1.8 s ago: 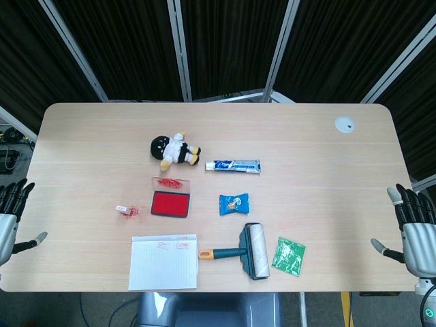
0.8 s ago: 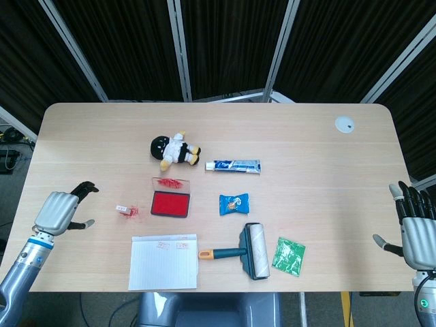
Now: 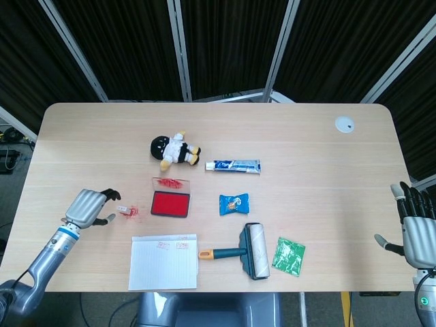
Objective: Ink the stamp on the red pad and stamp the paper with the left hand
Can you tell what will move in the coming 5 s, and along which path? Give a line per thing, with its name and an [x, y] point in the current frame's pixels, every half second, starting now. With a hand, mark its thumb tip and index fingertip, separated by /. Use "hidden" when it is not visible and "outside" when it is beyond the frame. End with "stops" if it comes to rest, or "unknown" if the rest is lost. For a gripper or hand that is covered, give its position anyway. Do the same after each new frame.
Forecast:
small stamp with white label: [123, 210] [123, 210] [123, 210] [124, 210] [125, 211] [131, 204] [154, 196] [157, 197] [159, 199] stops
left robot hand: [114, 215]/[120, 199] [118, 214]/[123, 201] [121, 213]/[124, 204] [123, 213]/[124, 206] [124, 213]/[125, 206] [129, 205]/[129, 199] [153, 198]/[154, 190] [156, 199]/[157, 193] [159, 201]/[160, 195] stops
right robot hand: [376, 235]/[393, 185] [377, 235]/[394, 185] [378, 235]/[396, 184] [379, 234]/[396, 184] [379, 234]/[396, 185] [381, 233]/[401, 184] [383, 233]/[403, 183] [384, 233]/[405, 183] stops

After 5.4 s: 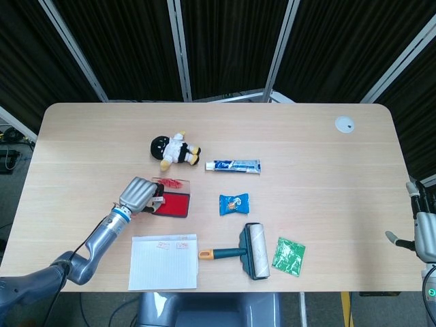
small stamp with white label: [159, 200] [160, 200] [148, 224] [139, 242] [142, 245] [144, 246] [144, 246] [144, 247] [144, 246] [141, 236] [128, 219]
left robot hand: [160, 203]/[159, 196] [161, 203]/[161, 196] [147, 227]/[148, 220] [139, 245]/[139, 238] [142, 248]/[142, 241] [144, 249]/[144, 242] [145, 249]/[145, 243] [146, 249]/[146, 243] [146, 248]/[146, 242] [142, 240]/[142, 233] [129, 222]/[128, 215]

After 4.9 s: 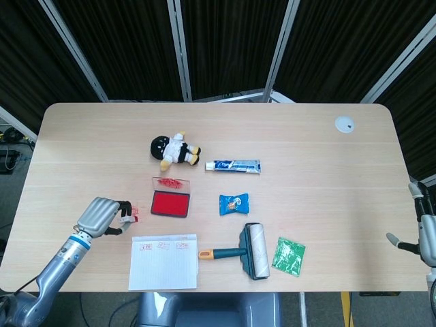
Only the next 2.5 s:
left robot hand: [129, 222]/[129, 215] [126, 218]/[126, 211] [126, 217]/[126, 211] [126, 219]/[129, 208] [123, 223]/[129, 202] [95, 211]/[91, 169]

